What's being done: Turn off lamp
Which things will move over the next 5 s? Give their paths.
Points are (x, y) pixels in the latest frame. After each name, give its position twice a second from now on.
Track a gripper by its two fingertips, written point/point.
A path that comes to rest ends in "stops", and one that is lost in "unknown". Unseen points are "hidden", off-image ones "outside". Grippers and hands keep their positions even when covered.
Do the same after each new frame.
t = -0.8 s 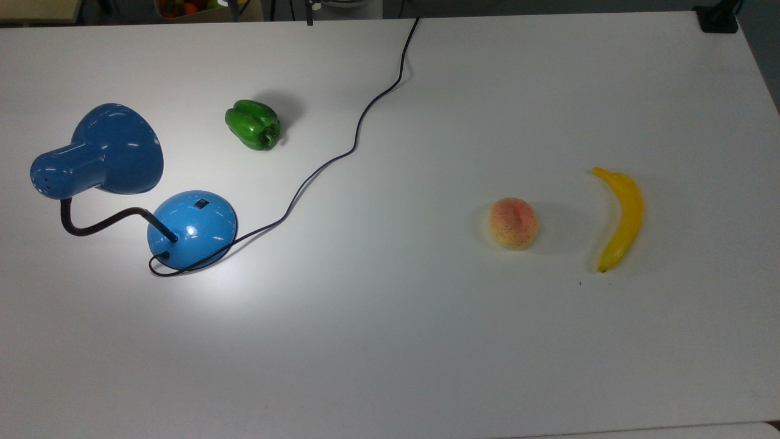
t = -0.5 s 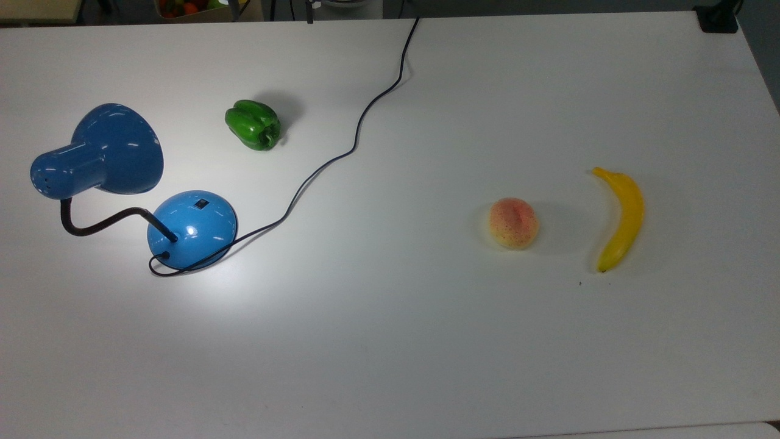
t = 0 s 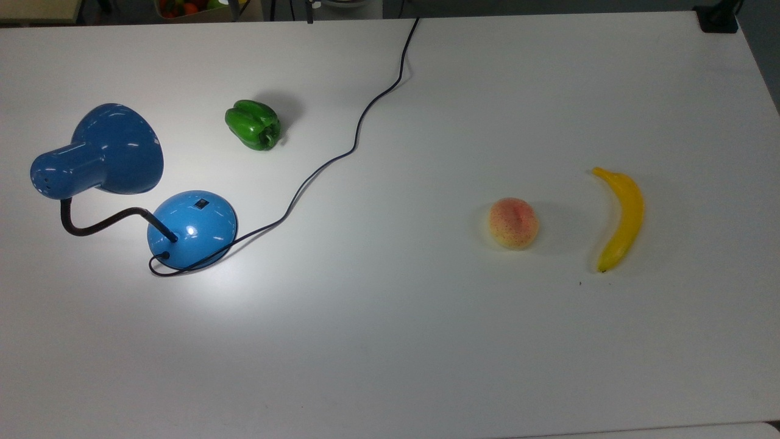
gripper: (239, 15)/(306, 19) (241, 16)/(307, 20) (241, 17)/(307, 20) (252, 23)/(299, 25) (276, 28)/(277, 28) (274, 51)/(275, 51) (239, 109)/(240, 109) (222, 154)/(222, 154) (211, 185)/(212, 185) (203, 198)/(204, 199) (201, 206)/(202, 206)

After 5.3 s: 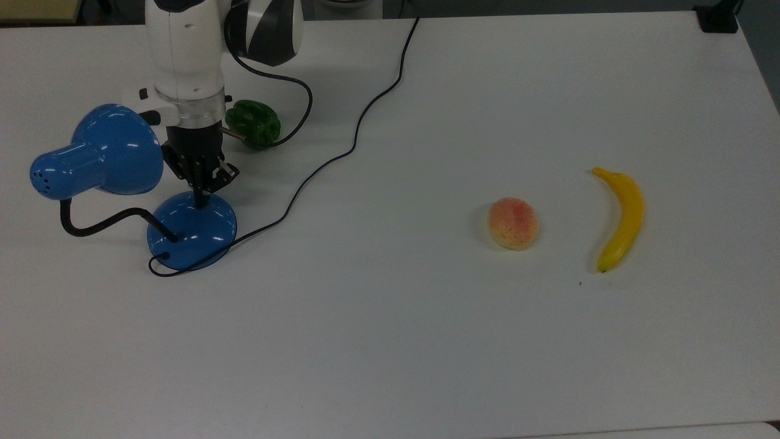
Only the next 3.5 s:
gripper: (202, 207)/(202, 207) (204, 204)/(205, 204) (211, 190)/(211, 191) (260, 160)/(261, 160) (295, 111)/(295, 111) (301, 59)/(302, 59) (264, 44)/(315, 47) (254, 38)/(321, 42)

